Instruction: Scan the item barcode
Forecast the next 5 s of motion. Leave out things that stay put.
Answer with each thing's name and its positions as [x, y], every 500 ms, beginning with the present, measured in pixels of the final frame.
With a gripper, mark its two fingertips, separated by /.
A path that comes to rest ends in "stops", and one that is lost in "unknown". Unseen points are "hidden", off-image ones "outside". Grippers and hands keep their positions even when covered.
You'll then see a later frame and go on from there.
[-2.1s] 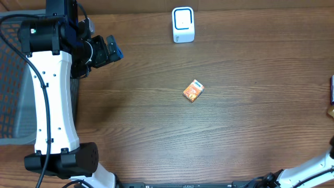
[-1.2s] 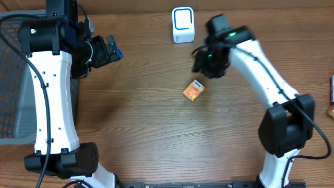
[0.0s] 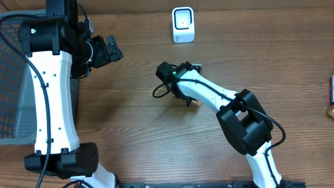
small orange tissue packet: [197, 95] [199, 97] [192, 88] [184, 85] [177, 101] [202, 96] [211, 93] [213, 94] [216, 94] [192, 86] [165, 101]
robot's right gripper: [194, 92]/[202, 93] [191, 88]/[199, 89] [197, 94]/[198, 94] [178, 74]/[178, 74] [172, 101]/[172, 101] [208, 89]/[211, 90] [203, 85]/[223, 86] [200, 96]/[218, 91] [215, 90]/[216, 89] [194, 78]/[194, 78] [158, 94]/[158, 94]

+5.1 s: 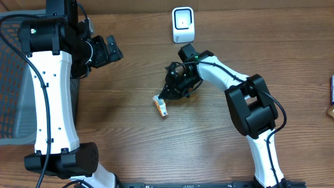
small orange tissue packet: [160, 105] [164, 109] [164, 109] [165, 109] [166, 109] [185, 97] [216, 81] [216, 79] [216, 77] [216, 77] [212, 77]
robot's right gripper: [159, 98]/[160, 98] [196, 89]/[203, 92] [166, 106]/[176, 102] [156, 110]/[166, 103] [168, 114]/[177, 108] [186, 100]/[195, 96] [214, 87]/[225, 84] [206, 73]/[217, 70] [223, 72]/[232, 72] [215, 76]/[224, 75] [217, 80]/[220, 80]

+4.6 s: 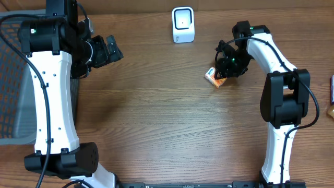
small orange tissue packet: [216, 77] [209, 74] [196, 60] [192, 41] [204, 33] hidden hidden hidden hidden [320, 72] [320, 83]
robot's right gripper: [216, 79]/[225, 77] [217, 79]/[218, 79] [197, 63]/[197, 63] [192, 50]/[192, 50] [205, 45]/[205, 45] [201, 3]/[201, 3] [190, 13]/[190, 13] [217, 19]/[217, 19] [310, 46]/[310, 46] [327, 79]/[327, 79] [318, 75]/outside

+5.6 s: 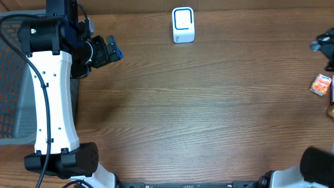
robot's right gripper: [312, 47]/outside [282, 76]/[309, 93] [266, 97]/[294, 114] [266, 105]/[294, 123] [265, 112]/[293, 119] [247, 104]/[274, 102] [242, 107]/[267, 102] [242, 106]/[266, 102] [240, 108]/[264, 105] stops

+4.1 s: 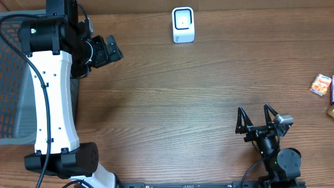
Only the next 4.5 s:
robot's left gripper: [92, 68]/[119, 56] [92, 68]/[119, 56] [92, 68]/[119, 56] [92, 68]/[119, 56] [89, 69]/[119, 62] [98, 115]/[128, 122] [100, 113]/[130, 119] [97, 108]/[124, 107] [95, 111]/[122, 108] [95, 111]/[122, 108]

